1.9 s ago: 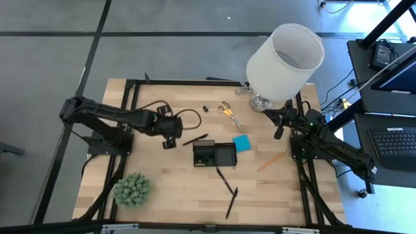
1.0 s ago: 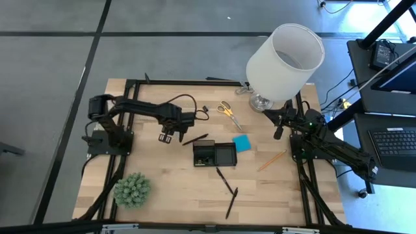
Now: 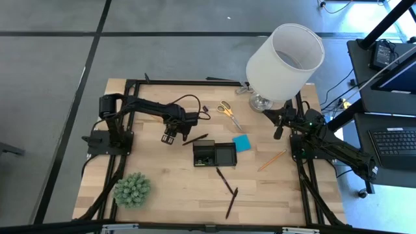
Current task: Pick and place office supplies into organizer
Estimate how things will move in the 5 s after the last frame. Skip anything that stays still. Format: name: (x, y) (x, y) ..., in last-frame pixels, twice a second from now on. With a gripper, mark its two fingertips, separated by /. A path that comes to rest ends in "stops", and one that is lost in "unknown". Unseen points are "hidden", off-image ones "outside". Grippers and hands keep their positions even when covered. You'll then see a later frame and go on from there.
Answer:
orange pencil: (164, 122) (162, 123) (161, 124) (160, 122) hidden hidden hidden (194, 139) (200, 144) (204, 144) (207, 145)
robot's left gripper: (174, 128)/(172, 132) (173, 129)/(172, 132) (172, 130)/(172, 131) (174, 129)/(173, 130) (177, 126)/(177, 126) (179, 113)/(179, 113) (193, 109)/(193, 110) (208, 134)/(208, 134) (212, 137)/(212, 137) (213, 138)/(213, 138) (214, 139)/(214, 140)

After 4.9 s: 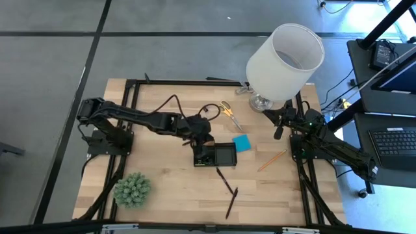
robot's left gripper: (214, 139)/(214, 139) (214, 137)/(214, 141) (197, 130)/(197, 134) (184, 137)/(185, 141) (182, 138)/(183, 144) (184, 139)/(185, 145) (181, 130)/(182, 135) (182, 135)/(183, 141) (183, 141)/(184, 147) stops

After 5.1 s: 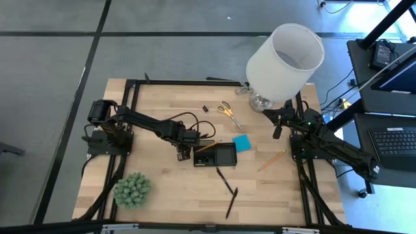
black pen: (195, 139) (195, 139) (195, 139) (195, 139) (195, 139) (195, 139) (195, 139) (195, 139) (195, 139) (192, 143) (186, 149)
robot's left gripper: (185, 141)/(186, 146) (185, 140)/(187, 146) (185, 141)/(186, 146) (185, 142)/(186, 147) (184, 142)/(186, 147) (187, 143)/(189, 148) (188, 143)/(190, 148) (183, 144)/(186, 148) (183, 144)/(184, 147) (182, 145)/(182, 146) (176, 152)/(176, 152)

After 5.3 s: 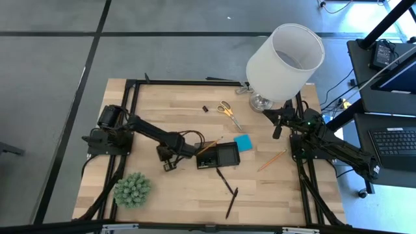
black pen: (183, 152) (180, 170) (184, 183) (194, 185) stops
robot's left gripper: (159, 157)/(159, 158) (157, 171)/(157, 171) (179, 181)/(178, 181) (182, 181)/(182, 181) stops
robot's right gripper: (263, 112)/(264, 110) (263, 112)/(264, 110) (263, 112)/(264, 111) (261, 130)/(260, 128) (259, 141)/(259, 139) (252, 161)/(251, 158) (232, 180)/(231, 177) (214, 194)/(213, 191) (211, 196)/(210, 193) (210, 196)/(209, 187) (210, 193)/(209, 184)

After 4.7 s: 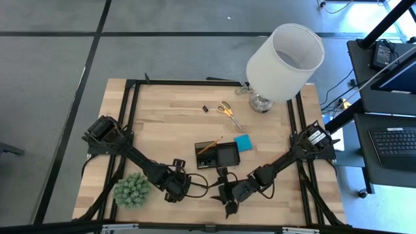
black pen: (195, 184) (195, 184) (195, 184) (196, 184) (197, 183) (204, 180) (218, 161) (219, 149) (218, 143) (220, 145) (222, 146)
robot's left gripper: (182, 182)/(182, 182) (182, 182)/(182, 182) (183, 182)/(182, 182) (183, 182)/(183, 182) (184, 179)/(184, 181) (184, 175)/(184, 180) (187, 164)/(188, 167) (190, 159)/(191, 162) stops
robot's right gripper: (210, 197)/(208, 187) (209, 192)/(208, 183) (206, 191)/(205, 182) (206, 187)/(205, 183) (206, 186)/(205, 184) (208, 185)/(208, 182) (227, 163)/(227, 160) (227, 148)/(228, 146) (225, 144)/(225, 142) (227, 145)/(226, 143) (229, 151)/(228, 149)

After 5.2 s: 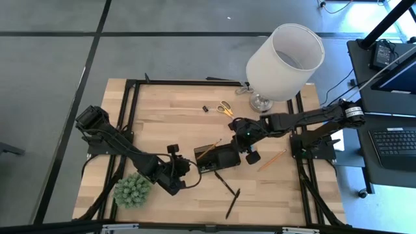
black pen: (223, 147) (221, 146) (212, 151) (207, 153) stops
robot's left gripper: (190, 161)/(190, 164) (190, 161)/(190, 164) (190, 161)/(190, 164) (189, 162)/(190, 165) (189, 163)/(189, 166) (189, 163)/(189, 166) (188, 165)/(189, 168) (189, 169)/(189, 173) (189, 170)/(188, 174) (187, 174)/(187, 178) (186, 177)/(185, 180)
robot's right gripper: (230, 151)/(229, 149) (228, 150)/(227, 148) (225, 147)/(224, 145) (219, 151)/(217, 149) (218, 148)/(215, 144) (226, 149)/(223, 143) (243, 170)/(242, 164) (236, 186)/(235, 180) (230, 199)/(229, 195) (231, 195)/(231, 193) (230, 200)/(232, 192)

